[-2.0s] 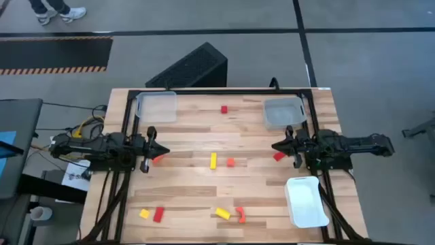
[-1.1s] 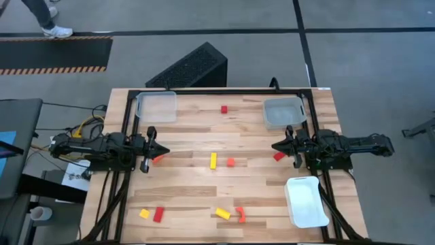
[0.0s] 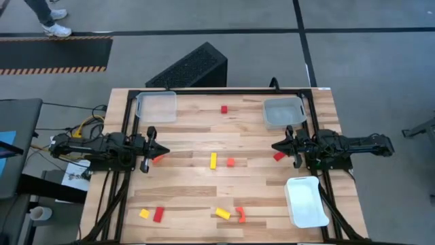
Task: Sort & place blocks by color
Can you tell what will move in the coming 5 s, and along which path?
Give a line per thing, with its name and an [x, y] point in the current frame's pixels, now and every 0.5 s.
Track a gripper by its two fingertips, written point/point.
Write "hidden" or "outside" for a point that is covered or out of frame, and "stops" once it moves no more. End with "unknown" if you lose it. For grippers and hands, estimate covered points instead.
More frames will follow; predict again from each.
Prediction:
robot's right gripper: [272, 147]/[271, 145] [272, 147]/[271, 145] [272, 147]/[271, 145] [272, 147]/[271, 145] [272, 147]/[271, 145] [272, 147]/[271, 145] [271, 145]/[271, 144] [271, 142]/[271, 140] [275, 130]/[275, 129] [271, 125]/[272, 123] [250, 131]/[250, 129]

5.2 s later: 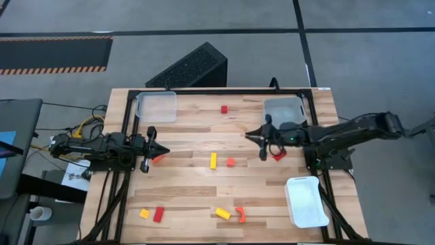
orange cube: [230, 162] [230, 162] [230, 162] [230, 162] [231, 161] [232, 158] [234, 157] [256, 180] [286, 191] [304, 195] hidden
robot's right gripper: [244, 138]/[244, 134] [231, 151]/[234, 140] [227, 168]/[229, 152] [228, 166]/[232, 152] [228, 165]/[231, 154] [228, 162]/[229, 157] [231, 159]/[232, 153] [254, 188]/[252, 181] [292, 212]/[289, 206] [307, 195]/[305, 188] [302, 197]/[302, 190]

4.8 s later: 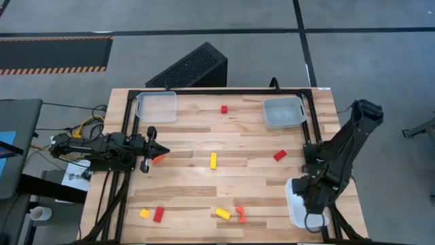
robot's left gripper: [169, 151]/[169, 151] [169, 151]/[169, 151] [169, 151]/[169, 151] [169, 151]/[169, 151] [169, 151]/[169, 151] [169, 151]/[169, 151] [169, 151]/[169, 151] [169, 151]/[169, 151] [169, 151]/[169, 151] [169, 151]/[169, 151] [168, 140]/[168, 140]
robot's right gripper: [303, 197]/[302, 189] [304, 198]/[305, 191] [305, 202]/[306, 192] [302, 197]/[303, 186] [268, 186]/[269, 175] [250, 172]/[250, 160] [252, 158]/[254, 148] [261, 156]/[263, 147] [246, 160]/[248, 150] [240, 167]/[242, 156] [240, 169]/[238, 158]

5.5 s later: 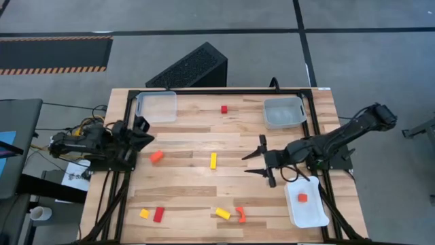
red rectangular block: [158, 214] [158, 214] [158, 214] [158, 214] [158, 214] [158, 214] [158, 214] [158, 214] hidden [172, 193] [178, 155]
robot's left gripper: [154, 137]/[154, 137] [180, 141]/[180, 141] [191, 144]/[191, 146] [177, 168]/[177, 177] [161, 189]/[166, 196] [156, 205]/[163, 211] [158, 210]/[167, 218] [154, 211]/[163, 219] [155, 206]/[160, 211] [172, 194]/[174, 197] [179, 147]/[182, 150]
robot's right gripper: [244, 170]/[242, 158] [251, 164]/[249, 153] [255, 164]/[253, 153] stops

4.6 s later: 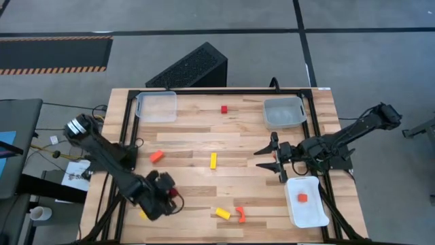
red rectangular block: [172, 193] [176, 144] [169, 104] [164, 97] [164, 106] [164, 113] stops
robot's left gripper: [175, 188]/[177, 191] [176, 133]/[179, 137] [171, 97]/[174, 99] [163, 93]/[166, 94] [164, 106]/[167, 107] [164, 111]/[170, 113] [160, 101]/[168, 104] [160, 91]/[168, 95] [170, 91]/[177, 98] [182, 113]/[187, 123] [186, 133]/[188, 144]
robot's right gripper: [256, 165]/[254, 154] [256, 164]/[254, 153] [254, 160]/[253, 150] [255, 162]/[253, 151] [255, 163]/[253, 152] [255, 163]/[253, 152] [255, 163]/[253, 152] [254, 161]/[253, 151] [253, 156]/[252, 146] [253, 157]/[252, 147] [251, 146]/[253, 137]

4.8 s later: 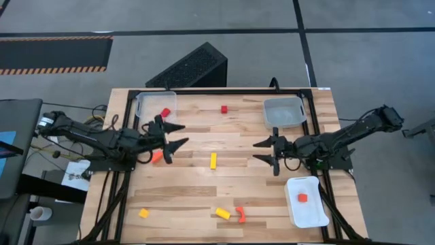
robot's left gripper: [185, 127]/[189, 138] [184, 134]/[186, 145] [183, 134]/[185, 144] [185, 139]/[186, 149] [184, 143]/[185, 153] [187, 143]/[189, 154] [189, 144]/[191, 154] [189, 145]/[191, 155] [196, 147]/[198, 158] [192, 146]/[193, 159] [181, 141]/[181, 153]
robot's right gripper: [252, 154]/[253, 145] [249, 140]/[252, 132] [240, 140]/[244, 133] [235, 154]/[238, 146] [229, 158]/[232, 150] [226, 156]/[229, 148] [225, 160]/[227, 149] [225, 158]/[228, 144] [224, 153]/[228, 143] [216, 146]/[224, 139] [206, 160]/[216, 153]

